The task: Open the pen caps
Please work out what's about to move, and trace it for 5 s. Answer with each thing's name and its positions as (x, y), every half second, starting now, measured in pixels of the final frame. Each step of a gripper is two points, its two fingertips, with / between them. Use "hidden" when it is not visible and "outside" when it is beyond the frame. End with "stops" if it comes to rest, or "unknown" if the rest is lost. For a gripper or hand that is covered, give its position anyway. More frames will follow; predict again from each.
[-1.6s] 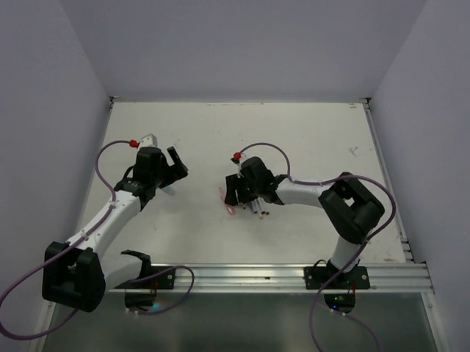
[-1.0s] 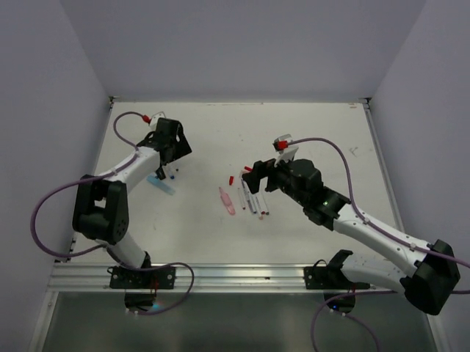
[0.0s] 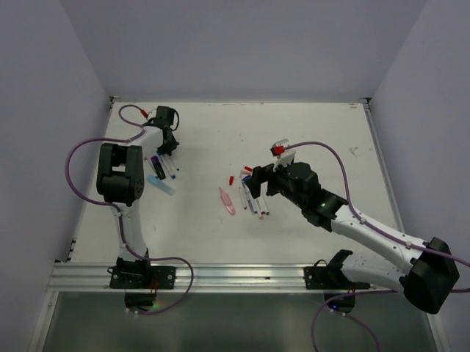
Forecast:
thin white pen with black tip: (173, 159) (194, 168) (209, 173) (212, 170) (212, 170) hidden hidden hidden hidden hidden hidden
small black pen cap: hidden hidden (206, 161) (208, 157) (208, 158) hidden hidden hidden (201, 182) (208, 185) (212, 188)
robot's left gripper: (168, 152)/(170, 151) (186, 160)/(187, 159) (206, 155)/(207, 155) (206, 152)/(207, 152) (205, 152)/(206, 152) (208, 144)/(210, 143) (197, 125)/(198, 124) (203, 165)/(204, 165) (198, 177)/(200, 177) (208, 183)/(210, 182) (210, 185)/(214, 183)
robot's right gripper: (246, 180)/(268, 170) (227, 184)/(245, 176) (208, 173)/(221, 168) (207, 172)/(208, 172) (210, 174)/(211, 173) (218, 183)/(219, 182) (228, 201)/(229, 200) (228, 199)/(230, 198) (222, 206)/(224, 206) (228, 202)/(231, 201) (221, 205)/(227, 203)

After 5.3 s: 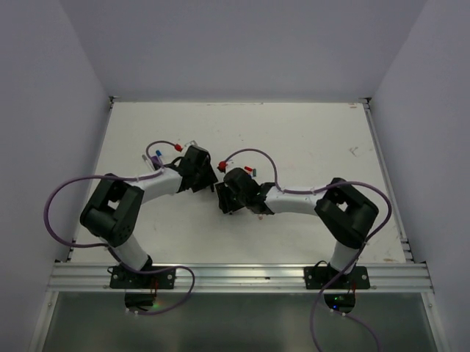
white marker with blue ends: (166, 165) (166, 165) (166, 165) (174, 164) (187, 162) (204, 161) (208, 160) (209, 166) (211, 173) stops
blue marker cap: (159, 153) hidden hidden hidden (185, 147) (201, 144) (204, 142) hidden hidden hidden hidden
robot's left gripper: (205, 185)/(216, 180) (172, 164)/(192, 153) (161, 167)/(175, 159) (170, 167)/(174, 165) (186, 171)/(188, 170) (206, 167)/(207, 166) (209, 165)/(211, 164) (210, 168)/(212, 168) (197, 151)/(213, 148) (201, 154)/(212, 151) (206, 153)/(208, 152)
robot's right gripper: (220, 205)/(229, 201) (220, 190)/(242, 179) (225, 193)/(247, 183) (225, 192)/(247, 182) (216, 193)/(235, 184) (206, 183)/(224, 177) (206, 180)/(216, 176) (208, 177)/(211, 176) (212, 188)/(215, 187) stops

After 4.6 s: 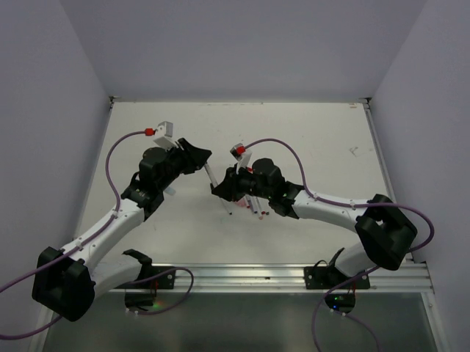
white marker with blue ends: (211, 175) (212, 173) (213, 172) (214, 189) (212, 197) (211, 194) hidden (217, 199) hidden hidden (214, 202)
blue marker cap: hidden hidden (203, 155) (189, 136) (181, 145) (185, 172) (198, 178) (204, 179) (210, 176) stops
robot's left gripper: (203, 153)/(210, 151) (204, 153)/(207, 152) (200, 147)/(203, 146) (179, 115)/(181, 114) (176, 141)/(179, 140) (183, 172)/(186, 171) (197, 175)/(200, 173) (205, 178)/(207, 177) (203, 176)/(211, 172) (193, 175)/(210, 167) (159, 163)/(179, 153)
robot's right gripper: (213, 190)/(215, 189) (214, 191)/(216, 189) (214, 187)/(217, 185) (219, 213)/(220, 210) (216, 202)/(219, 200) (214, 207)/(217, 205) (220, 206)/(224, 205) (219, 207)/(223, 206) (218, 209)/(224, 207) (211, 207)/(226, 201) (214, 194)/(237, 184)

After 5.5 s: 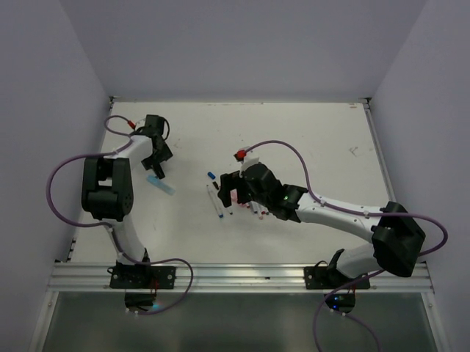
black highlighter with purple tip: (158, 168) (161, 166) (172, 168) (196, 166) (203, 167) (206, 169) (211, 171) (218, 168) (216, 169) (214, 170) (213, 171)
purple highlighter cap: hidden hidden hidden (194, 156) (200, 157) (202, 158) hidden (214, 156) (211, 157) (208, 159) hidden
robot's left gripper: (152, 167)/(165, 160) (158, 167)/(166, 163) (172, 169)/(176, 166) (195, 168)/(199, 166) (201, 170)/(205, 167) (204, 171)/(208, 169) (199, 169)/(214, 162) (193, 151)/(208, 150) (212, 155)/(216, 161) stops
robot's right gripper: (219, 194)/(242, 184) (219, 194)/(242, 185) (213, 194)/(234, 184) (206, 188)/(223, 182) (201, 184)/(214, 180) (203, 179)/(210, 176) (209, 179)/(212, 179) (217, 180)/(219, 179) (217, 180)/(218, 178) stops

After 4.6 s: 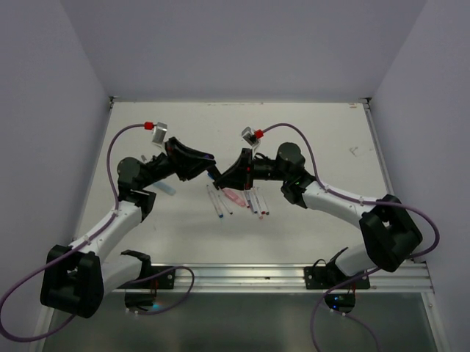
black highlighter with purple tip: (214, 171) (213, 172) (218, 178) (222, 194) (211, 197) (210, 201) (213, 199) stops
purple highlighter cap: (208, 159) hidden (209, 156) (198, 132) hidden hidden (198, 185) stops
robot's left gripper: (213, 157)/(215, 161) (214, 158)/(215, 160) (215, 156)/(216, 159) (202, 123)/(203, 126) (188, 144)/(190, 144) (188, 175)/(191, 173) (197, 184)/(200, 182) (197, 185)/(204, 182) (180, 172)/(201, 163) (146, 181)/(164, 167) (142, 190)/(155, 178)
robot's right gripper: (216, 182)/(216, 180) (214, 182)/(214, 180) (216, 184)/(216, 182) (224, 209)/(224, 208) (211, 200)/(213, 199) (211, 209)/(214, 207) (216, 205)/(219, 204) (213, 208)/(219, 205) (206, 201)/(221, 193) (212, 201)/(232, 189) (217, 201)/(237, 189)

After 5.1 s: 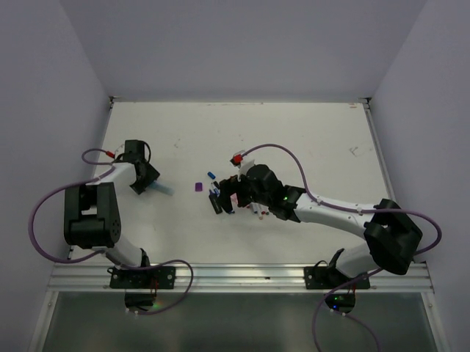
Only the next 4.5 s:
light blue highlighter: (159, 187) (158, 189) (162, 188) (182, 179) (190, 177) (194, 177) (210, 171) stops
robot's left gripper: (144, 189)/(154, 179) (148, 186)/(152, 182) (154, 185)/(158, 181) (178, 170)/(182, 167) (182, 169)/(186, 166) (182, 166)/(188, 164) (189, 153)/(201, 154) (202, 153)/(207, 158) (208, 156)/(210, 160) (210, 156)/(212, 158)
robot's right gripper: (217, 200)/(237, 188) (218, 200)/(238, 188) (209, 206)/(225, 193) (193, 196)/(207, 185) (188, 188)/(197, 182) (192, 186)/(194, 184) (213, 183)/(214, 182) stops

